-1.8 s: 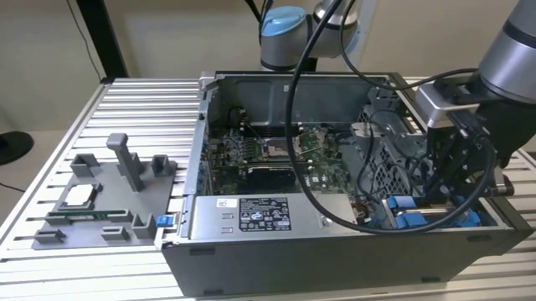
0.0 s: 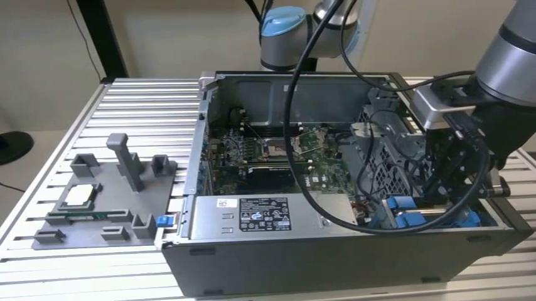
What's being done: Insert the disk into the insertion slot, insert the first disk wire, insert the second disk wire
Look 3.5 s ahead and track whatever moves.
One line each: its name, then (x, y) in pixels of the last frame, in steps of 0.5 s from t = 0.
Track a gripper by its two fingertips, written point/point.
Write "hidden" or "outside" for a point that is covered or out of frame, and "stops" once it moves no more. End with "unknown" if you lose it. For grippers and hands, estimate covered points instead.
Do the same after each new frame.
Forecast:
gripper: (431, 193)/(431, 193) (430, 195)/(430, 195) (429, 195)/(429, 195) (419, 167)/(450, 217) (424, 160)/(456, 210) (431, 149)/(465, 199) (437, 139)/(474, 190) (438, 137)/(476, 188)

